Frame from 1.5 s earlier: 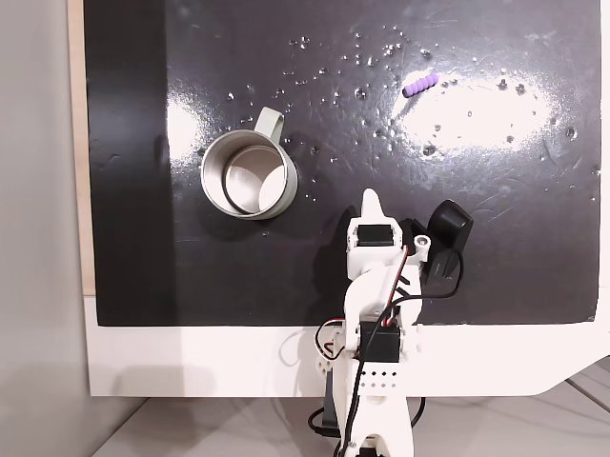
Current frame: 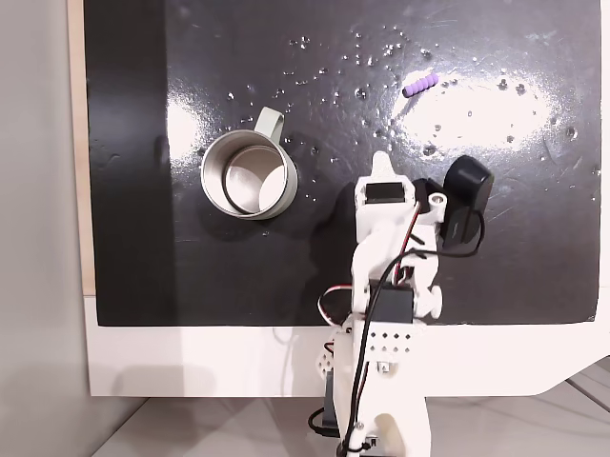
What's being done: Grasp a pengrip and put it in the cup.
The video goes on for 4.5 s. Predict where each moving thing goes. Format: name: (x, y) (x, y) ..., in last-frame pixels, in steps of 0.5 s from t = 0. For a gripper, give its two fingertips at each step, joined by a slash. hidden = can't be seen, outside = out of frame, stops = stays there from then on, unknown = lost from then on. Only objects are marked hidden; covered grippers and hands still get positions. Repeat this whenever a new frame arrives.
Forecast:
gripper: (386, 158)/(386, 158) (403, 111)/(403, 111) (402, 101)/(404, 78) (429, 112)/(432, 83) (425, 107)/(427, 79) (422, 110)/(422, 106) (416, 78)/(416, 77) (290, 127)/(290, 126) (256, 173)/(256, 172) (242, 192)/(242, 191)

